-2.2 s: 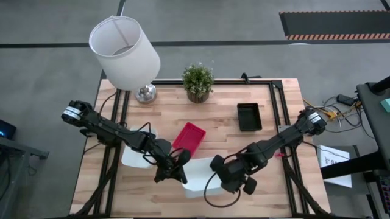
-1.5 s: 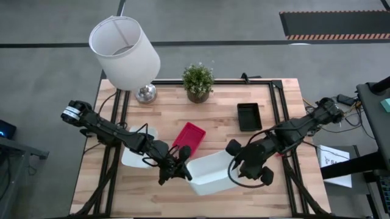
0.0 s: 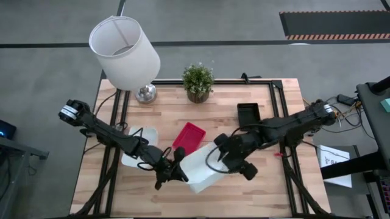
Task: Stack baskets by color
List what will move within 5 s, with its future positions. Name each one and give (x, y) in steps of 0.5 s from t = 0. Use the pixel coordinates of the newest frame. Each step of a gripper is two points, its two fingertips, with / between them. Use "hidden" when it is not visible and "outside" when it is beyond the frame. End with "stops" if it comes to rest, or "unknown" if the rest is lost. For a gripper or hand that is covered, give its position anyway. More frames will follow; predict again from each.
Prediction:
white plastic basket: (203, 167) (183, 153) (152, 144) (138, 142) (136, 144) (135, 145) stops
robot's left gripper: (188, 181)/(188, 181) (176, 170)/(176, 170) (151, 154)/(151, 154) (140, 155)/(140, 155) (135, 160)/(135, 160) (134, 163)/(134, 163) (133, 162)/(133, 163) (137, 159)/(137, 165) (148, 158)/(148, 158) (150, 152)/(150, 152) (156, 146)/(156, 146)
robot's right gripper: (226, 171)/(218, 161) (234, 165)/(227, 156) (238, 164)/(232, 155) (235, 165)/(229, 155) (234, 165)/(228, 155) (234, 165)/(228, 155) (234, 165)/(228, 155) (234, 165)/(228, 156) (230, 162)/(225, 153) (225, 151)/(225, 149) (224, 129)/(224, 129)

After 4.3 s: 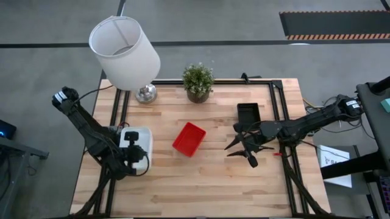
robot's left gripper: (146, 153)/(146, 153) (155, 148)/(155, 148) (155, 138)/(155, 138) (152, 136)/(152, 136) (151, 133)/(151, 133) (151, 131)/(151, 131) stops
robot's right gripper: (227, 155)/(225, 150) (224, 137)/(224, 137) (229, 123)/(229, 123) (240, 115)/(240, 115) (245, 112)/(245, 112) (252, 106)/(252, 106) (250, 111)/(250, 111) (249, 107)/(249, 107) (248, 111)/(248, 111) stops

